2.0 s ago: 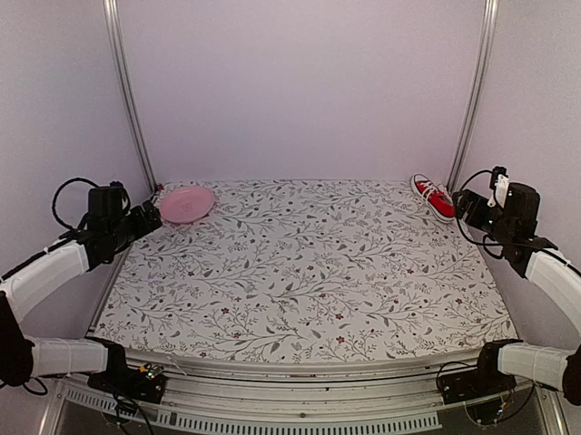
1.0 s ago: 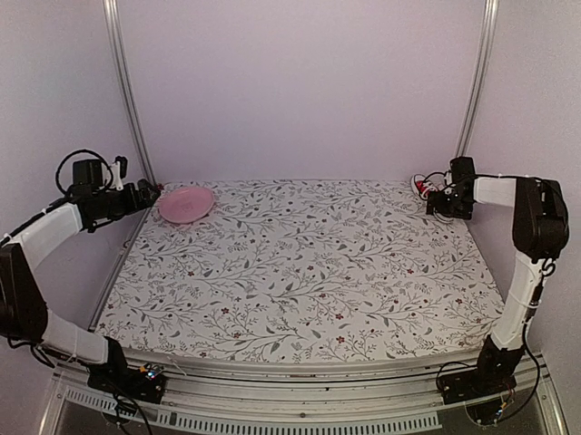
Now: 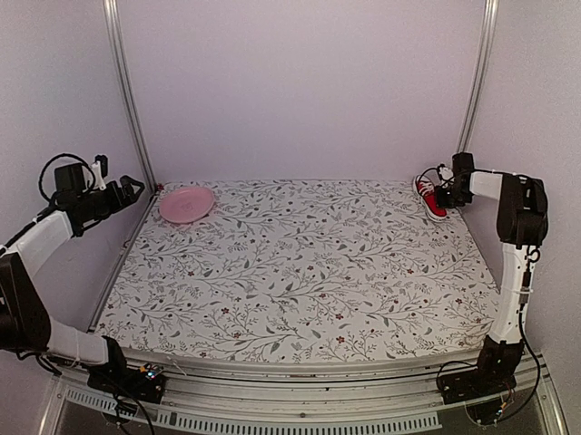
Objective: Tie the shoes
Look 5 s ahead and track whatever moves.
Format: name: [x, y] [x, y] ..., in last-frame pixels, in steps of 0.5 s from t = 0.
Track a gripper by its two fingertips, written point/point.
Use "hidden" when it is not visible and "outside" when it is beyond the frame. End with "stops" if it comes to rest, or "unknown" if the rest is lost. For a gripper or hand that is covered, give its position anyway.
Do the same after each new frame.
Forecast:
red sneaker with white laces: [430, 198] [388, 233] [343, 271] [309, 299] [307, 301] [306, 302] [311, 300] [321, 289] [330, 278] hidden [250, 208]
robot's left gripper: [122, 199]/[144, 186] [115, 205]/[138, 191] [109, 200]/[134, 187] [120, 204]/[143, 189] [230, 259]/[251, 250] [277, 287]/[296, 276] [277, 266]/[295, 256] [254, 261]/[277, 253] [233, 258]/[256, 249] [209, 246]/[232, 235] [201, 253]/[224, 242]
robot's right gripper: [436, 201]/[436, 201] [389, 221]/[390, 221] [329, 292]/[331, 293] [321, 263]/[353, 269] [321, 298]/[348, 293] [310, 315]/[331, 305] [309, 304]/[339, 295] [311, 333]/[335, 325] [346, 299]/[347, 298] [384, 214]/[386, 213] [292, 210]/[294, 209]

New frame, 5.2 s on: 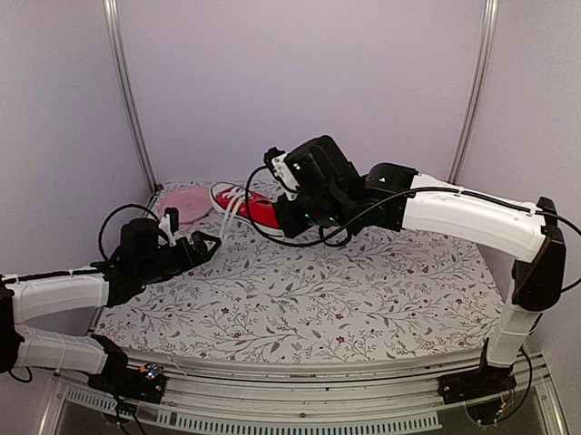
red sneaker with white laces: [250, 208] [313, 252] [324, 273] [323, 278] stops
robot's left gripper: [197, 253]/[219, 241] [188, 250]/[211, 236] [189, 253]/[212, 239] [189, 256]/[212, 243] [176, 272]/[201, 257] [172, 272]/[198, 260] [171, 269]/[196, 256] [190, 275]/[211, 265] [238, 278]/[258, 271] [246, 287]/[260, 288] [241, 294]/[253, 296]
robot's right gripper: [280, 208]/[281, 207] [324, 251]/[325, 251] [340, 281]/[342, 280] [305, 282]/[331, 274] [259, 267]/[272, 257] [238, 285]/[247, 274] [245, 280]/[245, 280] [277, 221]/[277, 221] [391, 232]/[391, 232] [396, 263]/[397, 263] [389, 262]/[389, 262]

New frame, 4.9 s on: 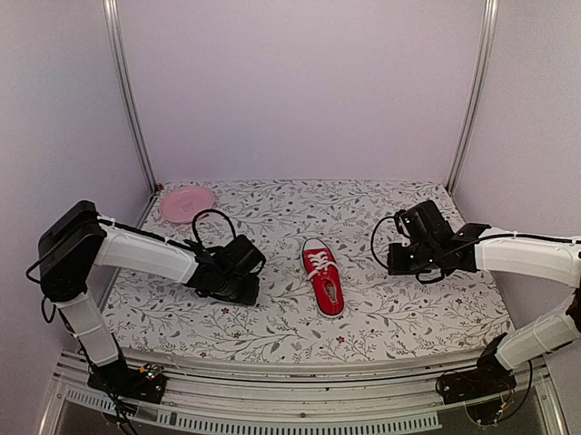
robot's left gripper: [241, 293]/[255, 295] [246, 294]/[247, 294] [260, 252]/[261, 252] [282, 231]/[282, 231] [285, 231]/[285, 231] [287, 228]/[288, 229] [275, 226]/[294, 235] [305, 232]/[318, 239] [317, 240]/[319, 241] [313, 241]/[313, 241] [309, 245]/[309, 245]
robot's right gripper: [389, 262]/[390, 262] [389, 263]/[389, 263] [377, 250]/[399, 250] [307, 241]/[314, 234] [290, 241]/[295, 232] [288, 226]/[290, 222] [302, 211]/[302, 210] [316, 212]/[316, 212] [318, 212]/[319, 212] [308, 218]/[313, 218] [346, 229]/[366, 233]

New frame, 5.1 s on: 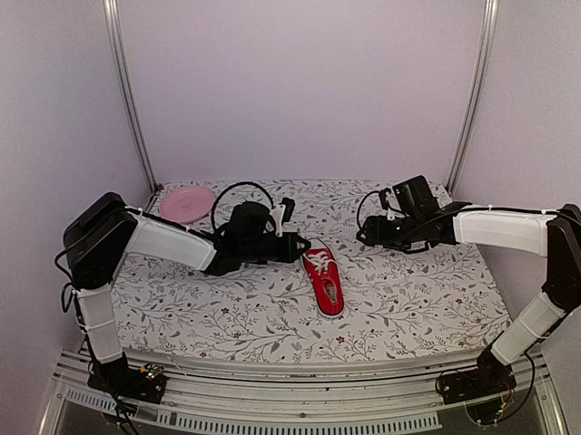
robot's left gripper: [309, 246]/[309, 246] [308, 246]/[309, 246] [307, 248]/[307, 248] [307, 248]/[308, 248] [320, 247]/[321, 247] [327, 251]/[328, 251] [327, 249]/[332, 252] [330, 245]/[336, 248] [331, 251]/[331, 252] [318, 254]/[318, 255] [311, 245]/[311, 245]
robot's right gripper: [357, 237]/[378, 241] [380, 272]/[402, 279] [388, 275]/[411, 283] [397, 273]/[398, 274] [392, 233]/[392, 233] [367, 183]/[368, 183] [357, 151]/[357, 151] [347, 150]/[347, 150] [332, 164]/[333, 164] [306, 207]/[321, 208] [329, 234]/[337, 232]

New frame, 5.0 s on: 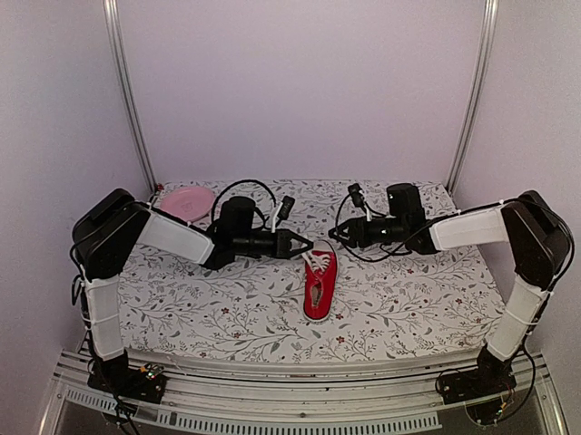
robot's right gripper: [329, 234]/[337, 232] [314, 256]/[319, 252] [306, 249]/[309, 247] [324, 244]/[324, 244] [329, 243]/[329, 243] [326, 243]/[327, 243] [323, 245]/[323, 245] [315, 260]/[315, 260] [312, 264]/[312, 264] [305, 261]/[305, 261] [301, 259]/[301, 259]

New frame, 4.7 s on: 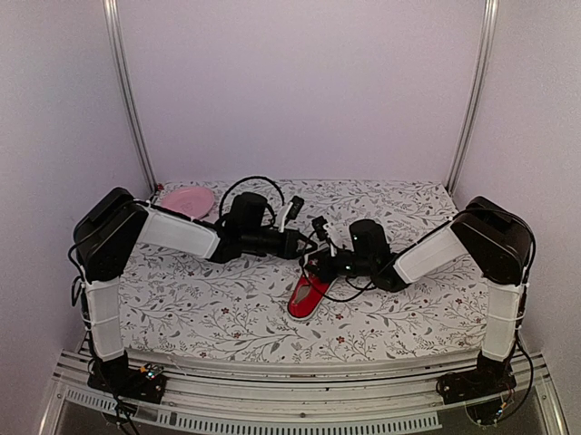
robot's left gripper: [315, 247]/[316, 248] [297, 246]/[306, 247] [292, 254]/[298, 254] [296, 255]/[300, 256] [300, 260]/[304, 260] [302, 260]/[306, 260] [305, 258]/[308, 258] [307, 259]/[310, 259] [310, 264]/[313, 264] [311, 262]/[312, 262] [298, 254]/[298, 254]
robot's right gripper: [301, 262]/[301, 262] [306, 255]/[306, 255] [307, 254]/[307, 254] [306, 254]/[307, 254] [306, 254]/[307, 254] [307, 253]/[307, 253] [307, 251]/[307, 251] [307, 251]/[307, 251] [308, 252]/[308, 252] [308, 252]/[308, 252] [313, 255]/[318, 252]

